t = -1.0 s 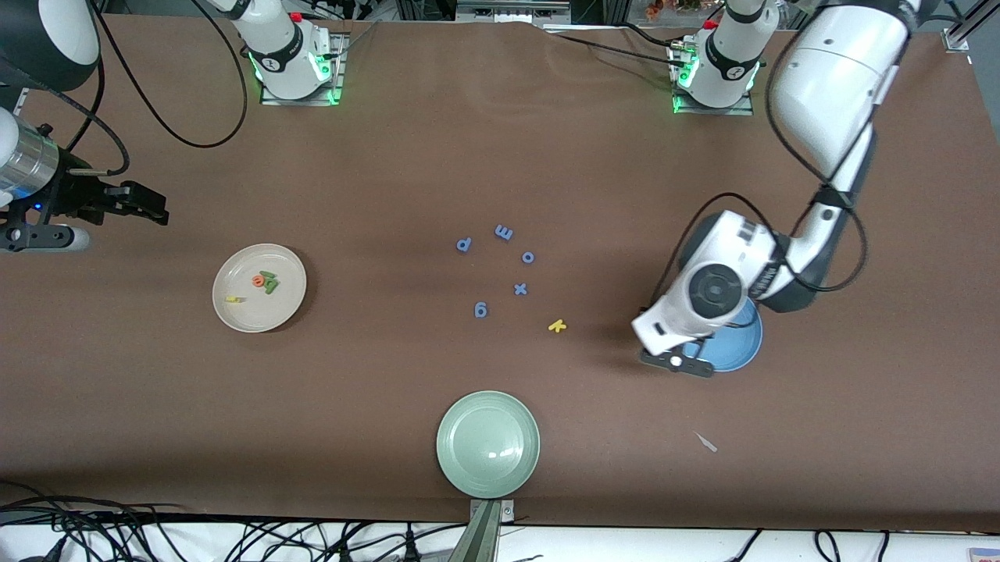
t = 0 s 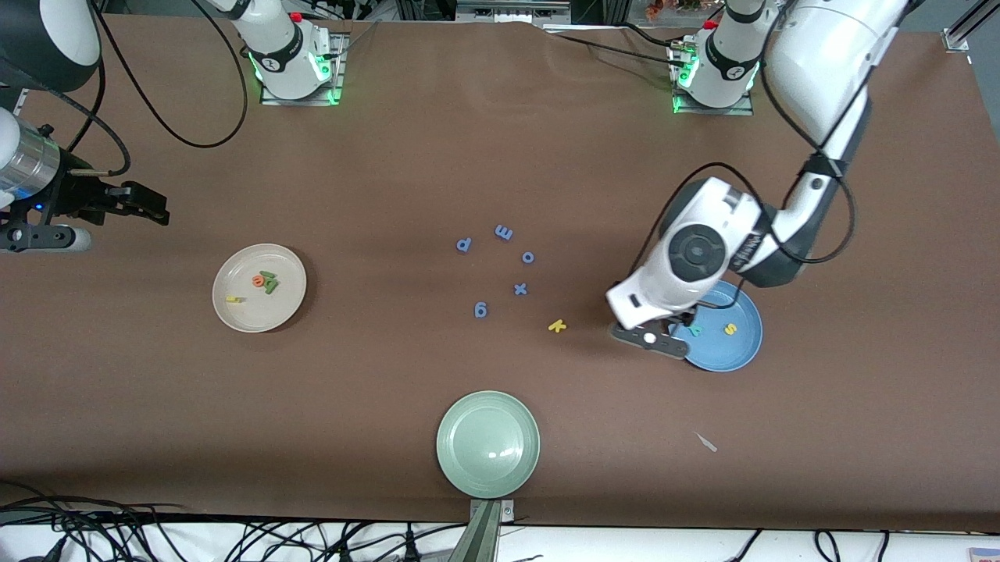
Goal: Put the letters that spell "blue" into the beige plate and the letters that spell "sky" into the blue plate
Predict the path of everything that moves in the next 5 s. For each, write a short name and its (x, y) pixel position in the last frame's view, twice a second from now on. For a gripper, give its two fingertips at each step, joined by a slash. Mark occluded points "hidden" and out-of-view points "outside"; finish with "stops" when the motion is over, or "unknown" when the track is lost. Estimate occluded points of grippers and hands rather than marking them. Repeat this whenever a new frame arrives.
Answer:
yellow letter k: (556, 326) hidden hidden hidden hidden hidden hidden hidden (712, 329) stops
robot's left gripper: (624, 305)/(668, 319) (565, 294)/(599, 321) (552, 304)/(579, 334) (551, 308)/(571, 332) (557, 318)/(564, 326) (577, 329)/(585, 337) (690, 335)/(699, 343) (710, 310)/(730, 330) (747, 276)/(794, 310) (821, 234)/(891, 262) (826, 181)/(895, 185)

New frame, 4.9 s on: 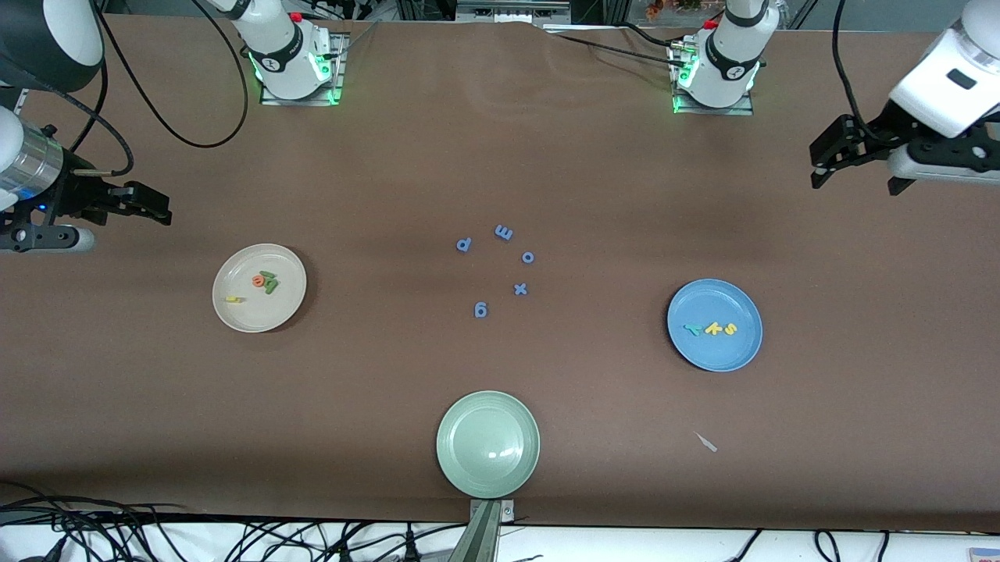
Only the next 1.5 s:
robot's left gripper: (816, 183)/(887, 190) (840, 188)/(905, 188) (836, 187)/(901, 188) (818, 173)/(883, 175)

